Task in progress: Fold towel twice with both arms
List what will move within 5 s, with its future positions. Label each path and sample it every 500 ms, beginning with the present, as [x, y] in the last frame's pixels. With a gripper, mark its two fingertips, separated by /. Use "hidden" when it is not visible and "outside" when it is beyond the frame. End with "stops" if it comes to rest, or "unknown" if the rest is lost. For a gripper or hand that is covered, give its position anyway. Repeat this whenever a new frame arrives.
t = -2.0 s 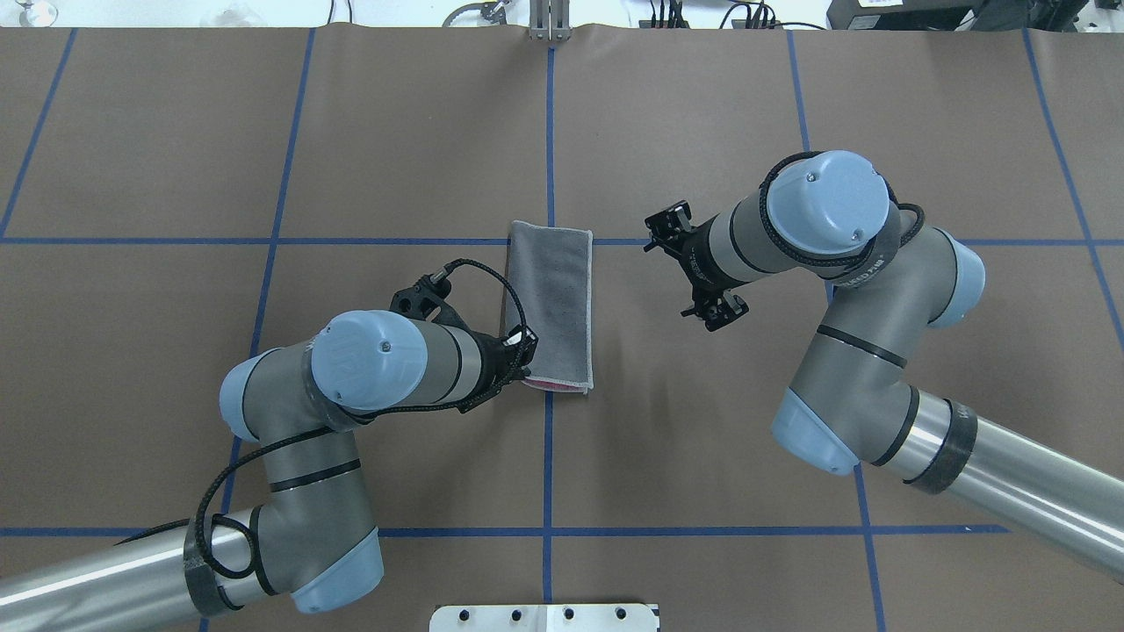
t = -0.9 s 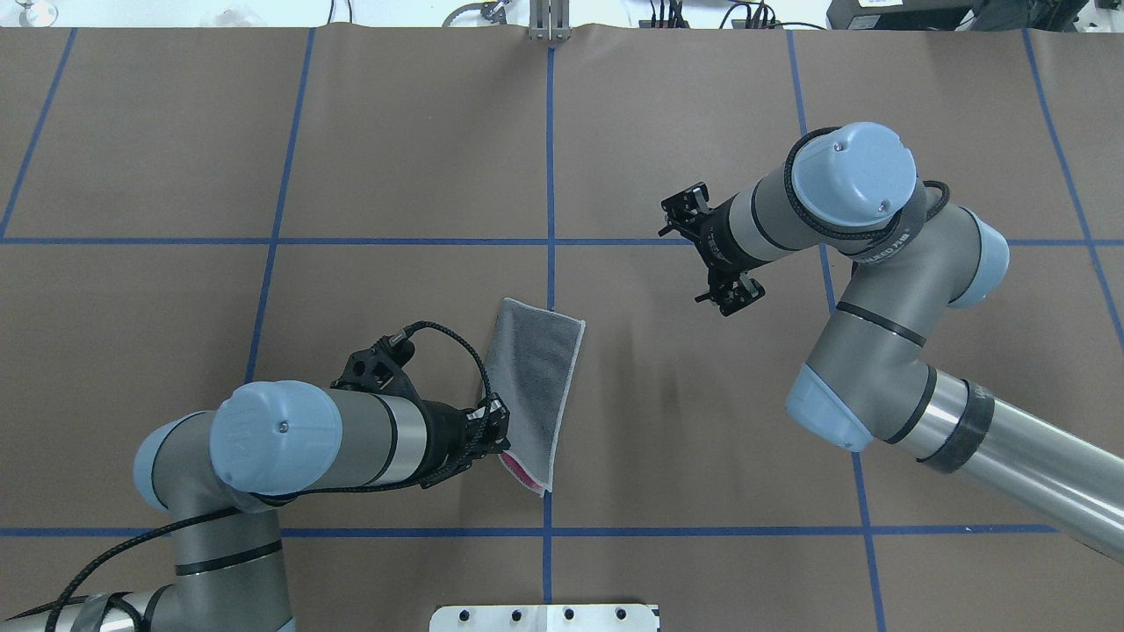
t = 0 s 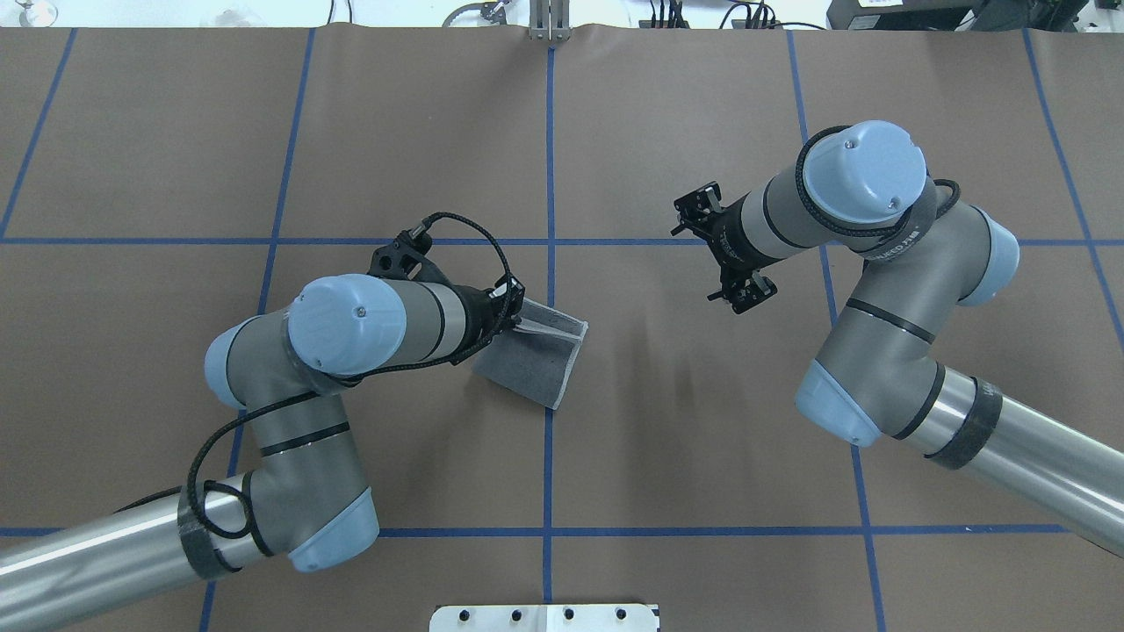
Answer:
grey and pink towel: [530, 351] [529, 335] [529, 321] stops
robot's left gripper: [514, 322]/[515, 321] [520, 275]/[521, 273] [511, 238]/[544, 194] [497, 223]/[534, 171] [435, 224]/[470, 171] [395, 222]/[429, 169] stops
robot's right gripper: [679, 234]/[712, 293] [680, 236]/[713, 295] [673, 240]/[706, 298] [638, 232]/[672, 291] [573, 237]/[609, 292] [538, 275]/[594, 304] [533, 288]/[589, 297] [537, 298]/[577, 300] [541, 295]/[580, 296] [542, 284]/[579, 287] [547, 281]/[582, 286]

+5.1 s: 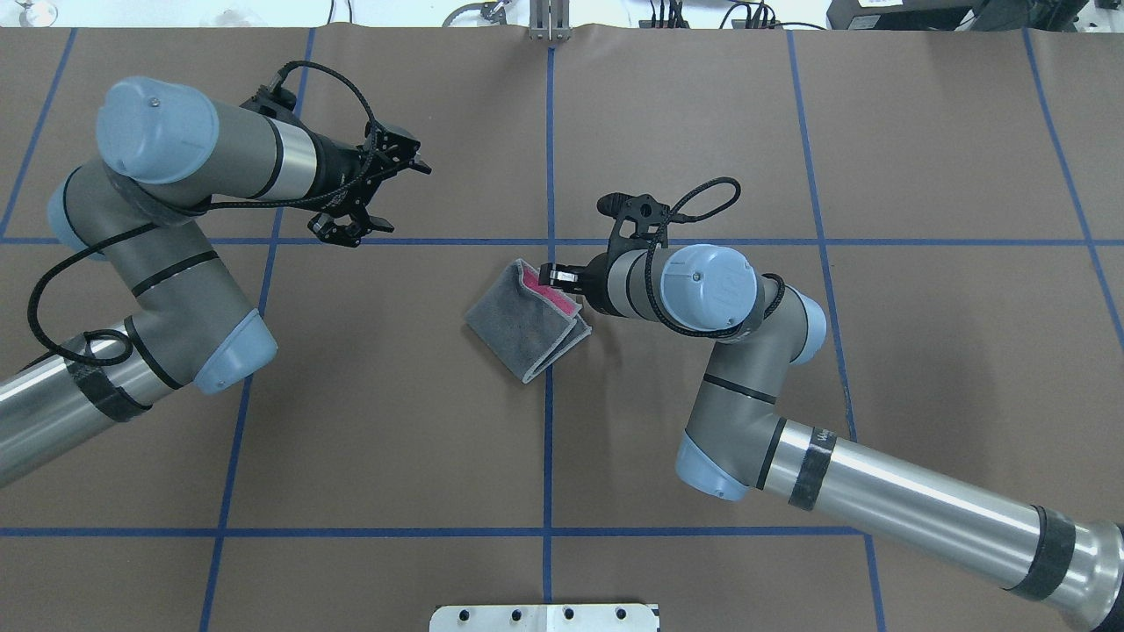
robot's right gripper: [548, 279]/[583, 285] [552, 280]/[585, 286] [557, 283]/[579, 288] [569, 289]/[578, 291] [558, 288]/[582, 293] [553, 291]/[587, 298] [556, 295]/[580, 300] [566, 298]/[567, 298] [570, 298]/[571, 298] [575, 310]/[576, 310] [580, 313]/[581, 314]

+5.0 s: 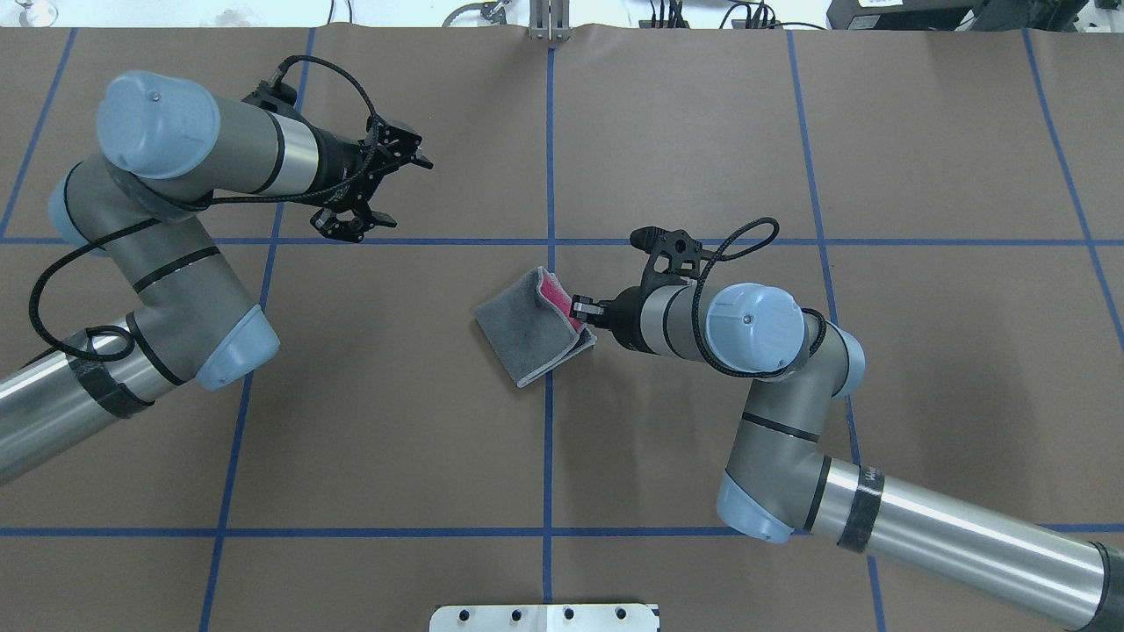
robot's right gripper: [580, 313]/[581, 314] [590, 318]/[591, 318] [605, 332]/[609, 333] [595, 341]/[618, 347] [568, 363]/[615, 381] [569, 359]/[604, 375] [575, 351]/[608, 367] [575, 353]/[603, 368] [584, 356]/[591, 360] [586, 352]/[587, 352] [591, 325]/[592, 326]

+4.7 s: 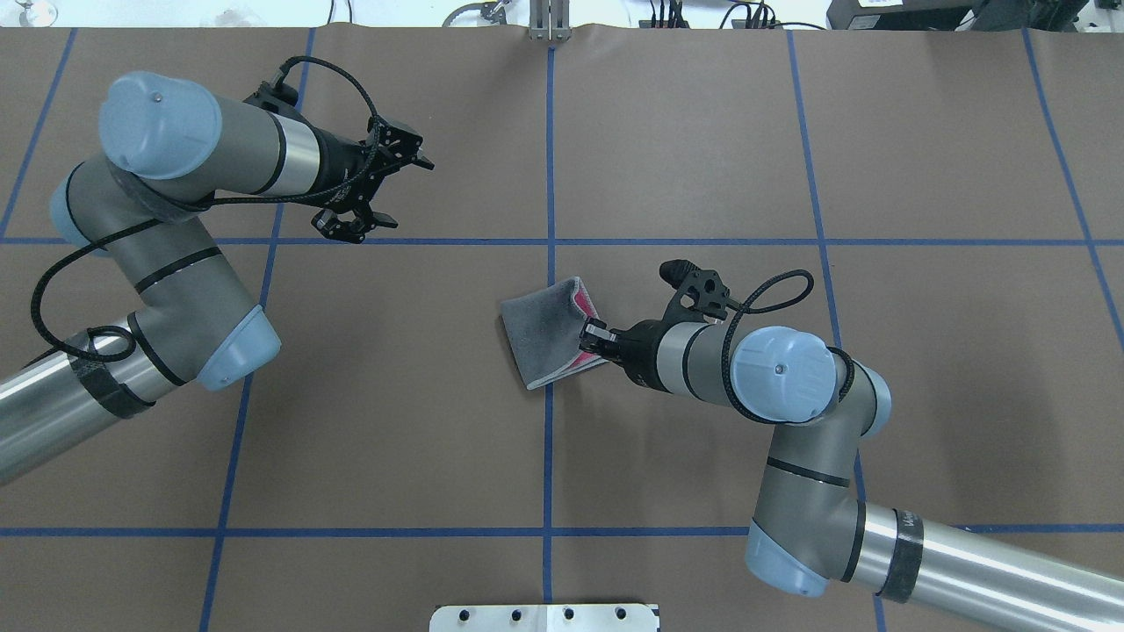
robot's left gripper: [394, 221]/[427, 168] [394, 221]/[427, 167] [394, 220]/[428, 166] [396, 221]/[430, 167] [398, 220]/[432, 167] [393, 214]/[428, 157] [313, 158]/[351, 94] [125, 168]/[176, 128] outside outside outside
robot's right gripper: [585, 342]/[586, 342] [598, 321]/[599, 322] [604, 345]/[605, 346] [606, 349]/[607, 350] [606, 348]/[622, 356] [626, 321]/[656, 338] [731, 221]/[781, 253] [893, 176]/[954, 185] [1046, 167]/[1114, 157] outside outside

